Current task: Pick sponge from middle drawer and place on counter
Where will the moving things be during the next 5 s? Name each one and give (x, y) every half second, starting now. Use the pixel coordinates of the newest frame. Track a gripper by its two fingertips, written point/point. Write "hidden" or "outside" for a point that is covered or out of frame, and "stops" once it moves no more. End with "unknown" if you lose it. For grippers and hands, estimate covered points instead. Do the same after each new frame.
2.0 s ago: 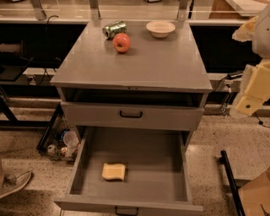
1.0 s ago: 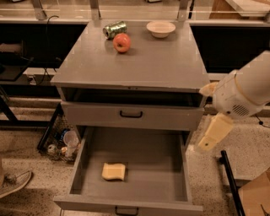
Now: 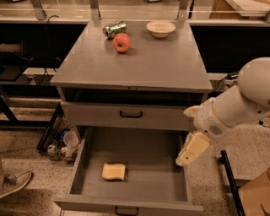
robot gripper with yellow fingers: (178, 163)/(184, 112) (167, 176)/(174, 129) (152, 182)/(164, 139) (152, 177)/(165, 135) (151, 178)/(165, 137) (146, 182)/(159, 142) (139, 182)/(149, 144) (128, 184)/(136, 147) (120, 185)/(126, 149) (116, 187)/(122, 152) (113, 189)/(120, 155)

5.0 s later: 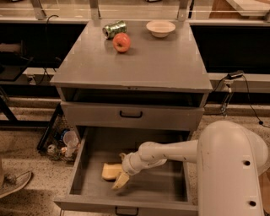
yellow sponge: (113, 172) (113, 172) (113, 173) (117, 170) (125, 165) (134, 160) (142, 155) (151, 143) (160, 133) (163, 127) (165, 111)
robot gripper with yellow fingers: (113, 189)/(120, 155) (114, 184)/(117, 160) (115, 178)/(116, 165) (118, 175)/(119, 163) (127, 171)/(128, 157) (135, 167)/(136, 152) (143, 162)/(145, 147) (153, 152)/(155, 135) (162, 143)/(165, 124) (165, 137)/(168, 118) (167, 121)/(170, 103)

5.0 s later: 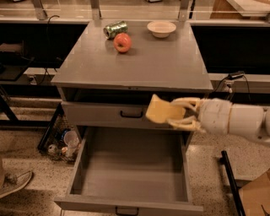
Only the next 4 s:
yellow sponge: (165, 111) (174, 76) (176, 51) (170, 45) (166, 46) (165, 50) (163, 54) (163, 57) (162, 60)
robot gripper with yellow fingers: (167, 121)/(170, 103) (175, 85)/(181, 68) (176, 60)/(184, 43) (170, 51)/(177, 37) (166, 50)/(172, 38) (164, 54)/(170, 43) (162, 57)/(167, 46) (162, 60)/(169, 47) (161, 66)/(173, 44)

